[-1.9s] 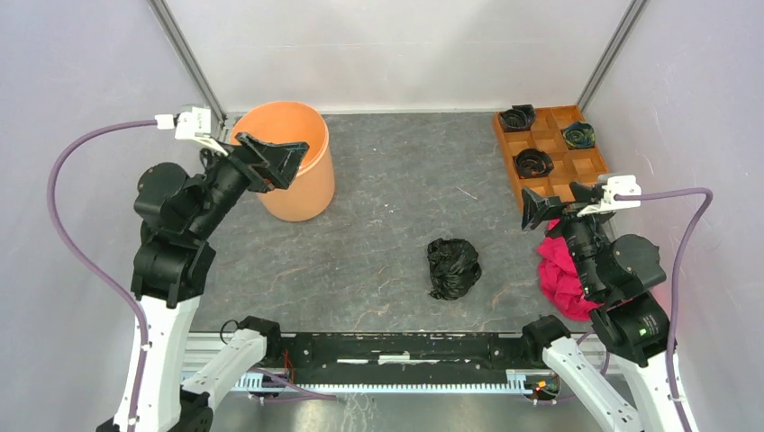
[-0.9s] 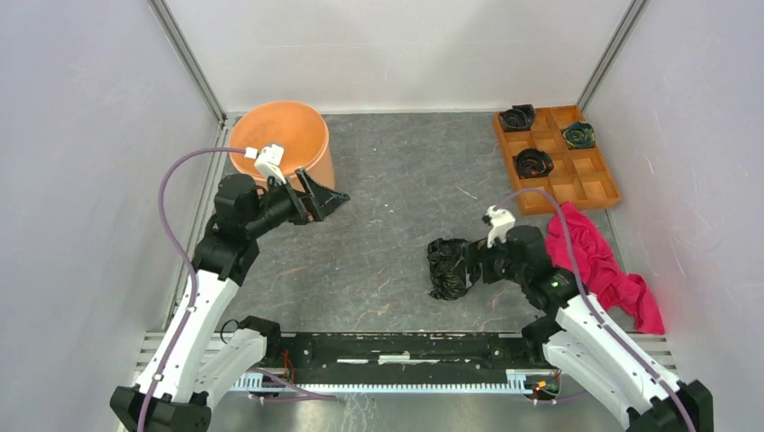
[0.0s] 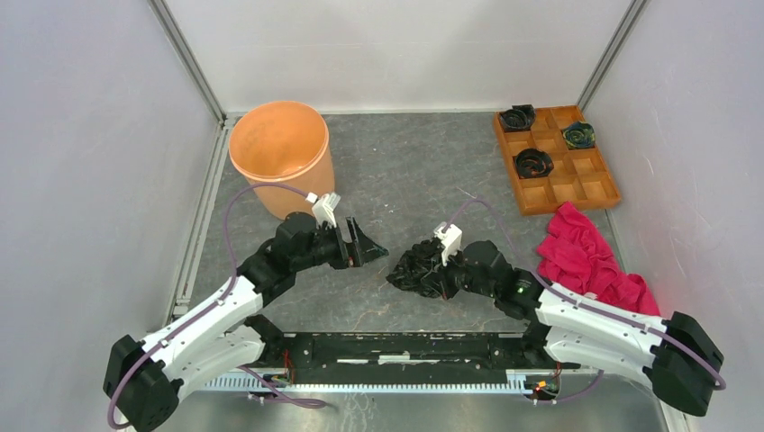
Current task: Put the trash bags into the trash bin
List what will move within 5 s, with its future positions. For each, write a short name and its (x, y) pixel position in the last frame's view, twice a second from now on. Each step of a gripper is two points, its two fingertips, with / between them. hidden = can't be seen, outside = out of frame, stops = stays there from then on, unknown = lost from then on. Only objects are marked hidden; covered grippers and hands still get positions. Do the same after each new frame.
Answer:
black trash bag: (420, 268) (412, 267) (407, 265) (404, 260) (365, 256) (390, 266) (394, 270) (388, 259) (400, 135) (401, 230) (397, 195)
robot's left gripper: (366, 254)/(386, 252) (366, 250)/(380, 256) (373, 262)/(386, 264) (388, 257)/(388, 257) (379, 248)/(379, 248) (390, 267)/(390, 267) (384, 275)/(384, 275) (382, 231)/(382, 231) (367, 206)/(367, 206) (376, 239)/(376, 239) (362, 202)/(362, 202)
robot's right gripper: (422, 279)/(422, 279) (406, 264)/(406, 264) (410, 255)/(410, 255) (415, 252)/(417, 251) (435, 257)/(461, 244) (425, 250)/(453, 234) (419, 244)/(442, 233) (417, 213)/(417, 213) (443, 180)/(443, 180) (448, 205)/(448, 205) (435, 152)/(435, 152)

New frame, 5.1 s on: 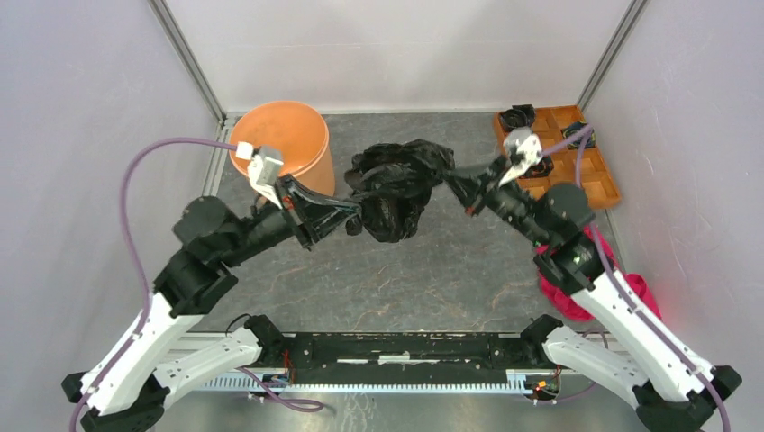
black trash bag: (396, 187) (408, 232) (411, 245) (414, 240) (422, 210) (424, 117) (424, 221) (407, 211) (385, 232) (389, 240) (386, 248)
robot's left gripper: (364, 205)/(364, 205) (367, 275)/(383, 283) (369, 239)/(398, 245) (382, 223)/(399, 226) (414, 154)/(414, 154) (369, 156)/(369, 156) (379, 174)/(379, 174) (346, 211)/(346, 211) (335, 189)/(335, 189) (368, 171)/(368, 171) (391, 190)/(391, 190)
robot's right gripper: (438, 169)/(438, 169) (456, 259)/(456, 259) (457, 253)/(457, 253) (460, 262)/(460, 262) (471, 209)/(471, 209) (479, 167)/(479, 167) (479, 166)/(479, 166) (473, 227)/(473, 227) (453, 219)/(453, 219) (461, 222)/(475, 211) (425, 235)/(444, 202)

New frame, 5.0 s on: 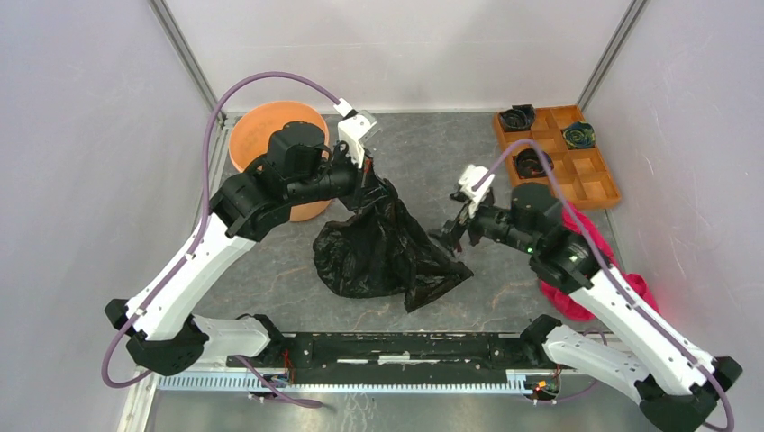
black trash bag: (386, 248) (384, 248) (405, 232) (436, 217) (443, 204) (452, 188) (448, 191) (445, 199) (421, 140) (392, 171) (383, 165)
robot's left gripper: (390, 190)/(390, 190) (391, 192)/(391, 192) (362, 174)/(395, 188) (386, 206)/(410, 218) (416, 204)/(438, 208) (390, 173)/(420, 179) (391, 225)/(414, 229) (403, 215)/(409, 214) (397, 115)/(397, 115) (362, 224)/(362, 224) (364, 192)/(364, 192)
robot's right gripper: (427, 231)/(448, 198) (413, 244)/(426, 225) (447, 184)/(447, 184) (468, 162)/(468, 162) (475, 157)/(475, 157) (480, 152)/(480, 152) (475, 149)/(475, 149) (473, 167)/(473, 167) (494, 125)/(494, 125) (453, 196)/(453, 196) (453, 181)/(453, 181)

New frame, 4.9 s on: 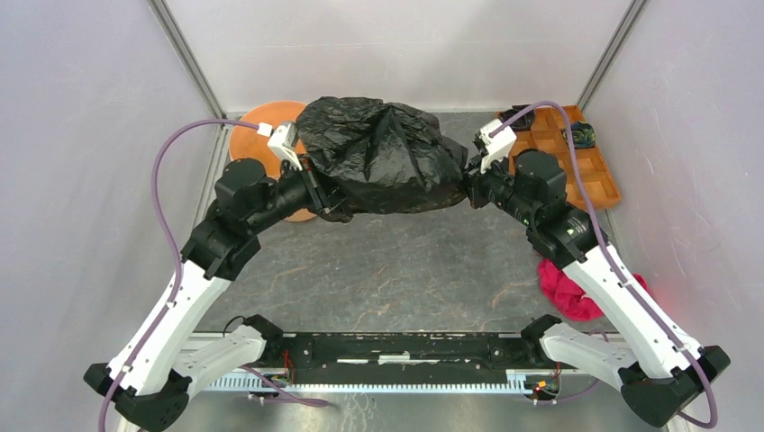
black trash bag: (381, 159) (397, 208) (397, 220) (394, 214) (393, 209) (386, 205) (393, 209) (415, 204) (452, 204) (468, 211) (456, 212)
robot's left gripper: (358, 184)/(358, 184) (367, 234)/(367, 234) (371, 195)/(371, 195) (389, 176)/(389, 176) (392, 173)/(392, 173) (393, 172)/(393, 172) (378, 173)/(393, 170) (340, 168)/(370, 167) (303, 136)/(339, 134) (315, 146)/(337, 146) (326, 161)/(329, 161)
robot's right gripper: (456, 174)/(456, 174) (448, 242)/(448, 242) (435, 176)/(435, 176) (411, 182)/(413, 180) (385, 197)/(400, 181) (378, 193)/(390, 185) (400, 184)/(400, 184) (438, 178)/(438, 178) (454, 180)/(454, 180) stops

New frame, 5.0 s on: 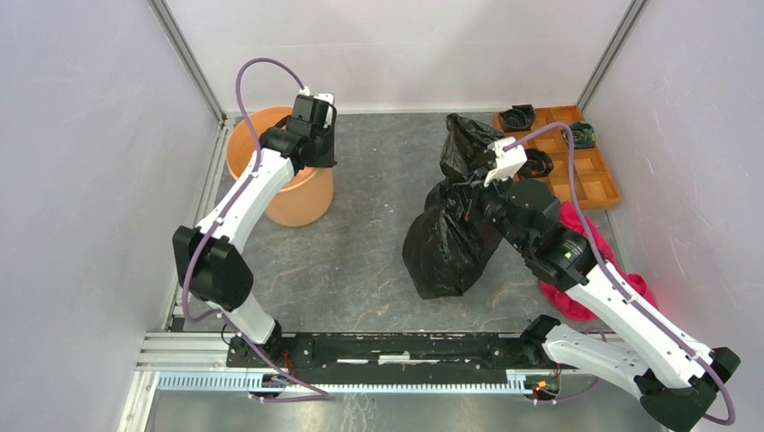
black trash bag: (455, 215) (470, 176) (501, 135) (480, 102) (413, 138) (376, 175) (380, 172) (384, 161) (381, 176) (378, 187) (378, 192)
orange trash bin: (282, 166) (323, 201) (365, 224) (375, 228) stops
robot's left gripper: (326, 160)/(330, 160) (348, 187)/(348, 187) (402, 241)/(406, 243) (395, 224)/(416, 246) (330, 199)/(355, 221) (323, 197)/(354, 209) (333, 199)/(357, 213) (384, 217)/(401, 226) (359, 215)/(388, 232) (304, 158)/(338, 157) (340, 112)/(367, 105)
robot's right gripper: (456, 183)/(456, 183) (468, 165)/(468, 165) (516, 116)/(516, 116) (450, 84)/(450, 84) (386, 126)/(386, 126) (358, 126)/(358, 126) (390, 119)/(390, 119) (396, 122)/(396, 122) (382, 158)/(382, 158) (391, 187)/(391, 187) (387, 207)/(387, 207)

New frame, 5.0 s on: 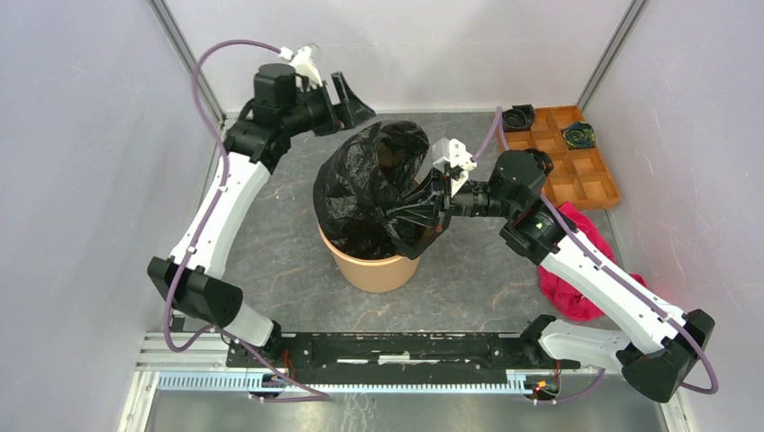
black trash bag: (378, 192) (376, 200) (380, 202) (378, 208) (375, 212) (374, 212) (374, 207) (373, 205) (372, 205) (371, 205) (365, 207)
robot's left gripper: (350, 120)/(374, 114) (350, 168)/(371, 172) (367, 198)/(393, 201) (309, 169)/(344, 172) (308, 185)/(342, 188) (283, 192)/(318, 193) (346, 190)/(367, 194) (339, 183)/(355, 180) (350, 179)/(360, 176) (339, 180)/(339, 180) (311, 193)/(311, 193)
robot's right gripper: (387, 209)/(387, 209) (388, 202)/(388, 202) (392, 190)/(392, 190) (380, 201)/(380, 201) (374, 191)/(374, 191) (369, 203)/(369, 203) (372, 190)/(372, 190) (370, 194)/(370, 194) (371, 195)/(371, 195) (370, 207)/(387, 193) (385, 207)/(406, 177)

